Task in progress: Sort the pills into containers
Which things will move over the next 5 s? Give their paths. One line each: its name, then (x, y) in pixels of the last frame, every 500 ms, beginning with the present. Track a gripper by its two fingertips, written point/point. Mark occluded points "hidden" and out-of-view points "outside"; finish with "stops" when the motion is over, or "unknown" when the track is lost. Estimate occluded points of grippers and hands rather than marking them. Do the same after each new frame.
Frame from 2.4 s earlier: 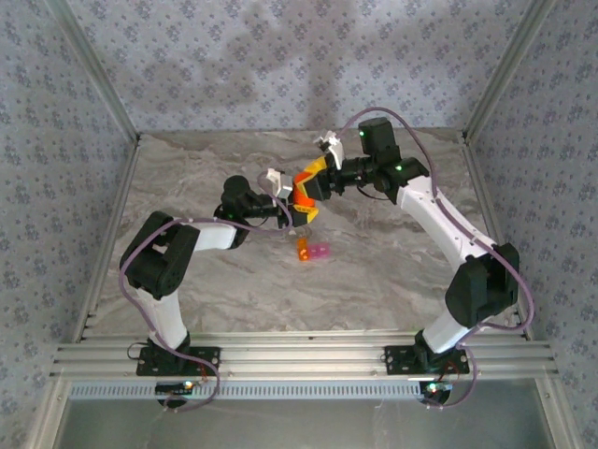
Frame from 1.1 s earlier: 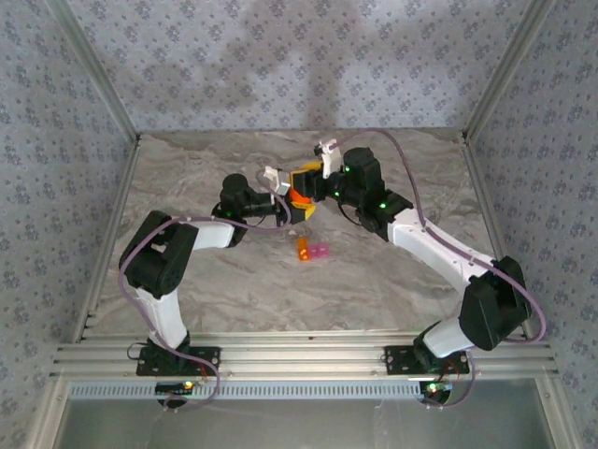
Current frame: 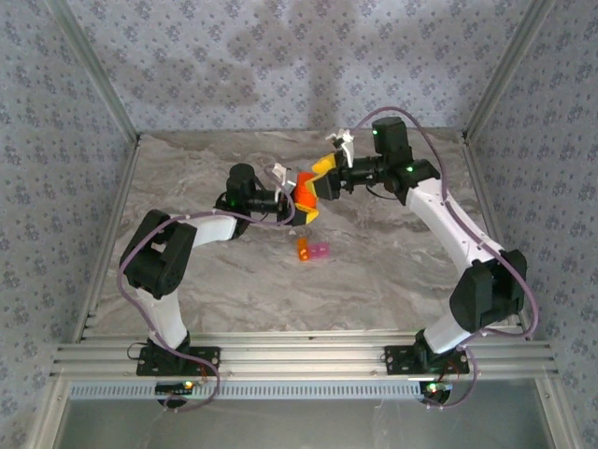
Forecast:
robot's right gripper: (306, 185)/(313, 171) (302, 188)/(310, 174) (303, 187)/(312, 172) (302, 188)/(308, 179) (300, 188)/(310, 182) (300, 182)/(315, 176) (321, 176)/(331, 164) (302, 189)/(309, 176) (301, 187)/(307, 176) (300, 184)/(307, 177) (301, 185)/(313, 175)

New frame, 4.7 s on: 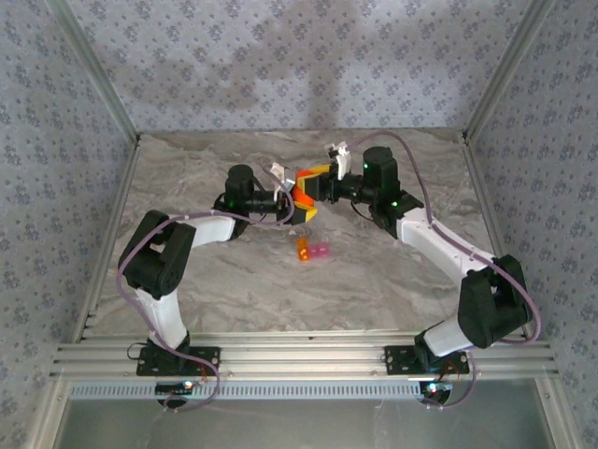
robot's right gripper: (300, 181)/(308, 175) (311, 183)/(322, 172) (309, 182)/(315, 169) (305, 184)/(309, 173) (305, 182)/(312, 175) (303, 177)/(312, 172) (321, 175)/(330, 163) (304, 185)/(310, 172) (300, 184)/(305, 171) stops

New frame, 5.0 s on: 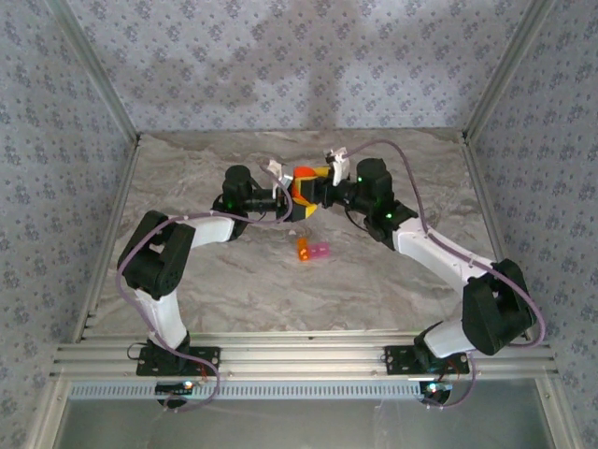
orange pill bottle: (303, 186) (305, 186) (305, 186) (305, 185) (308, 187) (313, 190) (324, 196) (341, 205) (350, 216) (348, 222) (347, 223)
robot's left gripper: (315, 194)/(316, 205) (316, 193)/(317, 205) (318, 191)/(318, 204) (319, 194)/(319, 206) (320, 195)/(320, 206) (318, 184)/(322, 210) (308, 192)/(315, 220) (294, 182)/(310, 208) (283, 175)/(304, 197) (275, 174)/(299, 192) (272, 175)/(297, 190)
robot's right gripper: (298, 181)/(307, 175) (321, 179)/(331, 168) (303, 185)/(311, 172) (300, 183)/(304, 176) (305, 182)/(311, 176) (308, 180)/(315, 175) (337, 183)/(346, 180) (354, 198)/(364, 196) (347, 212)/(358, 209) (344, 218)/(355, 214) (344, 214)/(362, 209)

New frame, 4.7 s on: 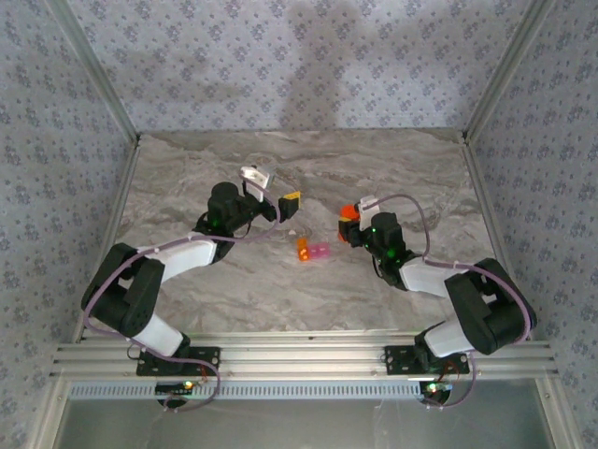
robot's left gripper: (274, 176)/(298, 193) (271, 175)/(296, 189) (256, 169)/(283, 176) (277, 179)/(282, 180) (295, 202)/(295, 202) (297, 213)/(297, 213) (295, 225)/(295, 225) (294, 223)/(294, 223) (295, 231)/(295, 231) (303, 242)/(303, 242) (305, 253)/(305, 253)
robot's right gripper: (343, 218)/(357, 214) (344, 206)/(364, 201) (325, 200)/(339, 195) (312, 244)/(321, 241) (318, 250)/(328, 247) stops

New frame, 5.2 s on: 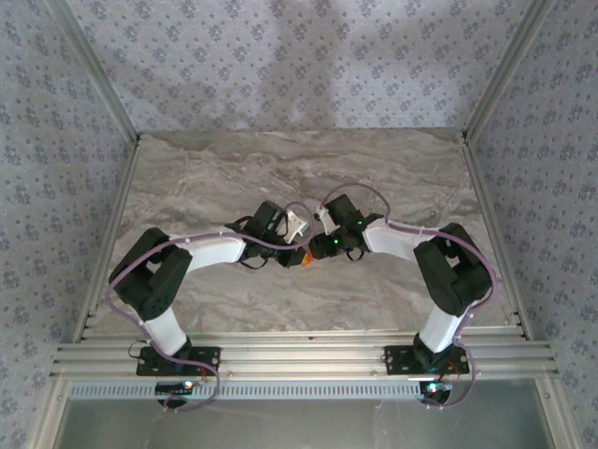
robot's left gripper: (305, 257)/(305, 257) (305, 260)/(305, 260) (307, 261)/(307, 261) (305, 259)/(305, 259) (307, 257)/(307, 257) (298, 256)/(300, 257) (262, 206)/(280, 214) (178, 183)/(216, 187) (165, 219)/(201, 219) (179, 221)/(211, 223) (175, 210)/(206, 210)
robot's right gripper: (314, 250)/(327, 245) (314, 250)/(326, 246) (313, 249)/(325, 245) (313, 249)/(324, 245) (313, 249)/(324, 245) (313, 248)/(325, 244) (304, 215)/(321, 209) (367, 159)/(400, 161) (418, 195)/(454, 205) (419, 215)/(453, 224) (398, 217)/(431, 219)

